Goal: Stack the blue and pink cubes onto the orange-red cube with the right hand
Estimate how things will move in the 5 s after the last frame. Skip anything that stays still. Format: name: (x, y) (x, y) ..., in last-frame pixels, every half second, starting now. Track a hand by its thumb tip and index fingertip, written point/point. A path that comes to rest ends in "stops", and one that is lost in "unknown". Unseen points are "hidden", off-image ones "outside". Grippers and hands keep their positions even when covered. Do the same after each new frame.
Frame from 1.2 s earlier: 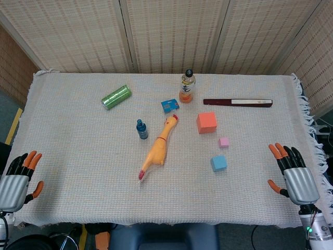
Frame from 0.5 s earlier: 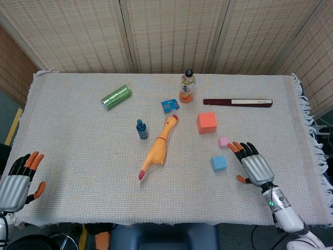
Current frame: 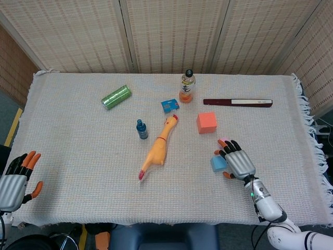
blue cube: (219, 163) (219, 164) (217, 147) (209, 121) (208, 119) stops
right robot hand: (224, 173)/(215, 153) (221, 170)/(215, 156) (219, 154)/(214, 140) (210, 127)/(205, 113) (209, 125)/(204, 111) (210, 124)/(206, 111) (211, 124)/(207, 110) (213, 124)/(207, 107) (216, 124)/(210, 96) (236, 150)/(229, 128) (230, 151)/(225, 136)

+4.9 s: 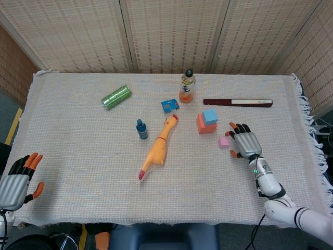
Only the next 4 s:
pink cube: (224, 142) (224, 142) (224, 142) (218, 128) (211, 110) (215, 113) (213, 114) stops
right robot hand: (231, 151)/(225, 135) (225, 148)/(222, 138) (224, 146)/(222, 137) (219, 134)/(216, 123) (212, 116)/(209, 105) (216, 118)/(213, 108) (214, 119)/(210, 109) (213, 119)/(210, 109) (213, 119)/(208, 106)

